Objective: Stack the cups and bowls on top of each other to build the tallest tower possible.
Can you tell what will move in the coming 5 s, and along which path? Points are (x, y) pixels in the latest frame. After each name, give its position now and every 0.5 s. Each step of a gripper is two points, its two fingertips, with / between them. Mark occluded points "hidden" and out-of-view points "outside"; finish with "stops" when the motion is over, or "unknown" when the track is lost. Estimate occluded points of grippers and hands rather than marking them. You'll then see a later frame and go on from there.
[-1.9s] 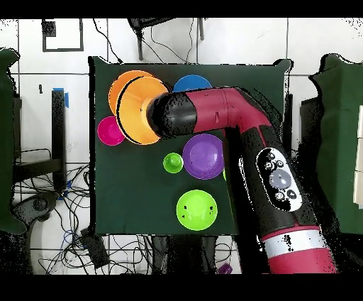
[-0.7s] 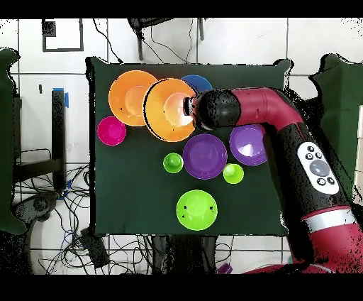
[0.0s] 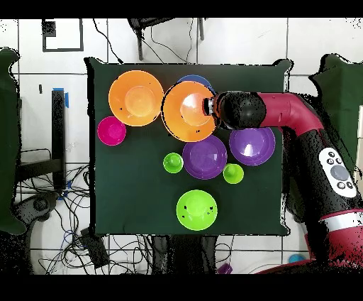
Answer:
large orange bowl: (190, 111) (185, 109) (173, 102) (167, 89) (169, 80) (170, 80) (170, 83) (172, 93) (174, 97) (175, 97) (180, 99)
gripper: (214, 102)/(214, 102) (209, 98)/(209, 98) (197, 91)/(197, 91) (189, 76)/(189, 76) (193, 69)/(193, 69) (193, 69)/(193, 69) (193, 71)/(193, 71) (195, 83)/(195, 83) (196, 85)/(196, 85) (197, 85)/(197, 85) (202, 89)/(202, 89)

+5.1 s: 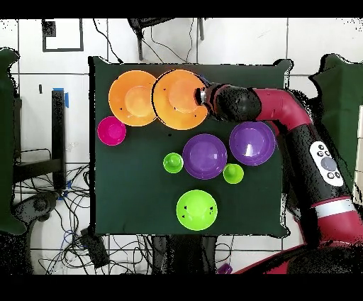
large orange bowl: (181, 99) (184, 99) (188, 99) (190, 95) stops
gripper: (204, 90)/(204, 90) (209, 91)/(209, 91) (211, 93)/(211, 93) (204, 96)/(215, 94) (204, 95)/(214, 94) (209, 93)/(220, 92) (220, 94)/(233, 92) (192, 101)/(207, 96) (133, 113)/(148, 110) (96, 126)/(111, 127) (113, 133)/(125, 134)

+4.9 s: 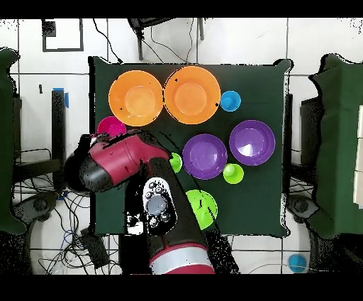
gripper: (109, 132)/(122, 133) (136, 132)/(148, 134) (148, 131)/(159, 133) (152, 127)/(163, 129) (154, 125)/(164, 127) (152, 125)/(163, 127) (149, 123)/(159, 125) (146, 122)/(157, 125) (142, 123)/(153, 126) (142, 119)/(152, 122) (141, 123)/(150, 126)

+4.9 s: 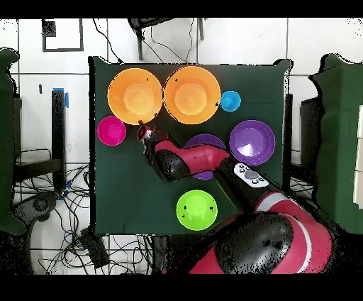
large orange bowl: (135, 97) (139, 103) (121, 109) (112, 111) (107, 116) (103, 121) (108, 125) (128, 119) (138, 111) (146, 106) (175, 99)
pink cup: (112, 131) (112, 131) (105, 135) (98, 143) (94, 150) (94, 153) stops
gripper: (143, 121)/(152, 125) (132, 126)/(140, 129) (126, 129)/(129, 130) (124, 131)/(124, 131) (120, 134)/(120, 134) (120, 136)/(120, 136) (135, 136)/(135, 136) (156, 130)/(156, 130) (165, 123)/(165, 123) (169, 119)/(169, 119) (200, 113)/(200, 113)

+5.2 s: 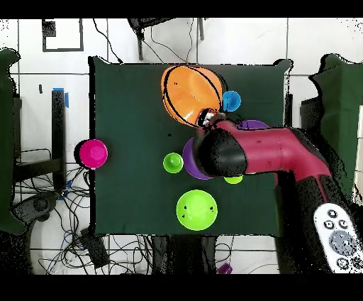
large orange bowl: (193, 95) (204, 100) (191, 103) (168, 97) (158, 94) (155, 91) (155, 91) (161, 92) (169, 91) (182, 87) (194, 86)
gripper: (218, 112)/(218, 112) (238, 115)/(238, 115) (215, 117)/(215, 117) (190, 111)/(190, 111) (182, 106)/(182, 106) (178, 104)/(178, 104) (179, 104)/(179, 104) (186, 103)/(186, 103) (192, 101)/(192, 101) (207, 92)/(207, 92) (224, 87)/(224, 87)

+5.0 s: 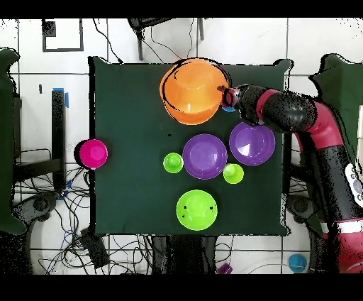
large orange bowl: (192, 95) (192, 95) (195, 101) (194, 119) (193, 120) (192, 120) (189, 120) (186, 120) stops
large orange bowl: (194, 86) (202, 93) (198, 102) (195, 122) (194, 122) (192, 121) (188, 121) (185, 122) (186, 122) (184, 122) (183, 122)
gripper: (223, 87)/(223, 87) (228, 95)/(228, 95) (224, 111)/(224, 111) (221, 126)/(221, 126) (217, 135)/(228, 132) (217, 138)/(227, 135) (212, 138)/(223, 135) (210, 138)/(220, 135) (213, 135)/(213, 135) stops

